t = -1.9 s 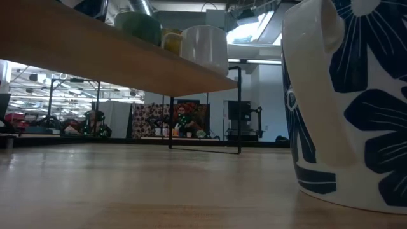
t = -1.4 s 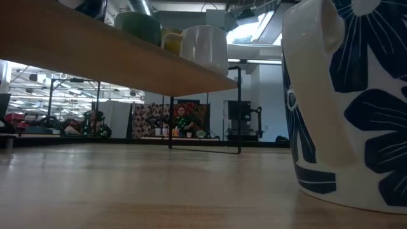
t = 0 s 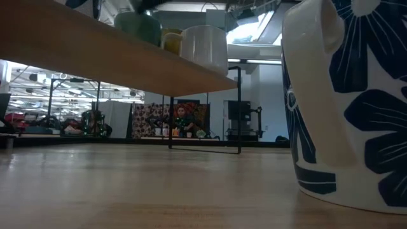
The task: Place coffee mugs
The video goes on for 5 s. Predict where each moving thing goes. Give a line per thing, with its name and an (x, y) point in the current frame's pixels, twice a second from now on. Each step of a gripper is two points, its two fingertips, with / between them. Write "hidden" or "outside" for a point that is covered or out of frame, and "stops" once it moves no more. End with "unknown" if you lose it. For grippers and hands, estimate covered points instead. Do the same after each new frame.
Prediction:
gray faceted mug: hidden hidden hidden hidden hidden hidden hidden (196, 0) (188, 1) (183, 8) (182, 15)

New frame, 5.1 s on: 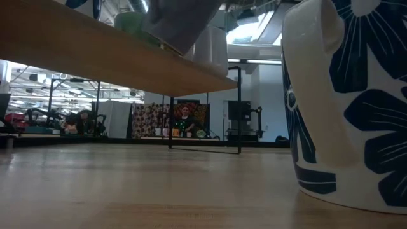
white mug with blue flowers: (369, 95) (369, 95) (369, 95) (369, 95) (369, 95) (369, 95) (369, 95) (365, 94) (338, 81) hidden hidden
gray faceted mug: (182, 16) (180, 17) (174, 21) (159, 23) stops
right gripper: outside outside outside outside outside outside (259, 23)/(312, 18) (262, 49)/(319, 40) (280, 50)/(308, 41) outside outside

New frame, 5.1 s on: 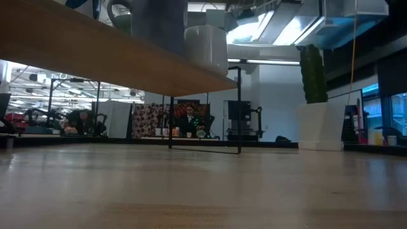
white mug with blue flowers: hidden (123, 0) (122, 0) (117, 0) (113, 0) (122, 2) (119, 3) (112, 3) (108, 3) stops
blue and white patterned mug: (76, 3) (76, 3) (76, 3) (76, 3) (76, 3) (74, 3) (72, 3) (68, 2) (58, 1) (52, 0) (52, 0)

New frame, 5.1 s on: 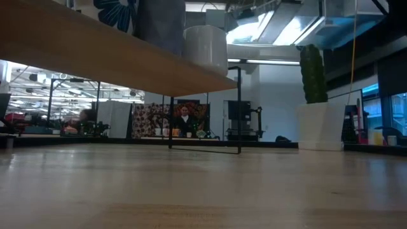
right gripper: outside outside outside outside outside outside (322, 38)/(332, 31) (322, 40)/(331, 33) (321, 43)/(330, 37) (321, 48)/(330, 42) (320, 52)/(330, 46)

